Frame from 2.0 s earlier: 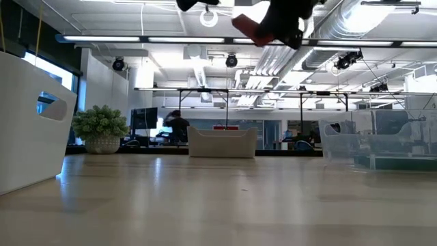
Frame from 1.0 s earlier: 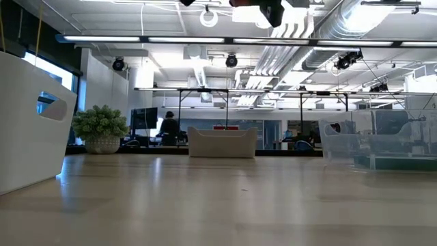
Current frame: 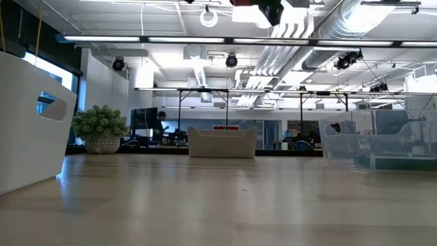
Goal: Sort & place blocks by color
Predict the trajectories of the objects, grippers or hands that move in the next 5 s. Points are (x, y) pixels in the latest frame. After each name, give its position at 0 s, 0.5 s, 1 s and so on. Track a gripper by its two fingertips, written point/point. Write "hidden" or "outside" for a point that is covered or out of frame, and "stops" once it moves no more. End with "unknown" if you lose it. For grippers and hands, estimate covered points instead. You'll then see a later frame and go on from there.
red block: (241, 0) (214, 4) (113, 3) hidden hidden hidden hidden hidden hidden hidden hidden
white bin with handle slot: (33, 124) (33, 124) (33, 124) (33, 124) (33, 124) (33, 124) (33, 124) (33, 124) (36, 124) (40, 126) (42, 127)
robot's right gripper: outside outside/(235, 13) (236, 12)/(237, 28) (234, 23)/(236, 37) (237, 29)/(240, 42) (240, 33)/(242, 45) (243, 35)/(244, 47) stops

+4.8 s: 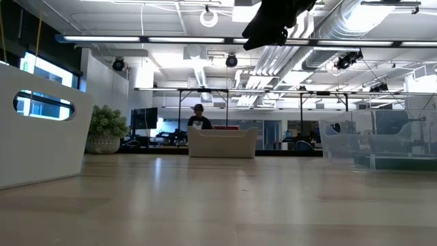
robot's left gripper: outside outside outside outside outside (125, 15)/(119, 5) (112, 48)/(106, 40) (109, 71)/(104, 63) stops
robot's right gripper: (244, 38)/(245, 49) (246, 39)/(246, 50) (244, 38)/(246, 49) (242, 40)/(248, 53) (237, 34)/(246, 50) (237, 33)/(246, 50) (236, 31)/(245, 49) (240, 25)/(247, 42) outside/(292, 6) (326, 6)/(318, 25) (337, 41)/(328, 58)

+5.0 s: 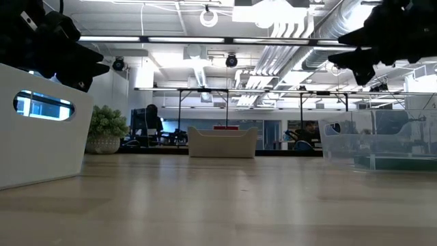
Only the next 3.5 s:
robot's right gripper: (337, 41)/(328, 58) (339, 60)/(330, 75) (339, 79)/(332, 92) (342, 86)/(334, 98) stops

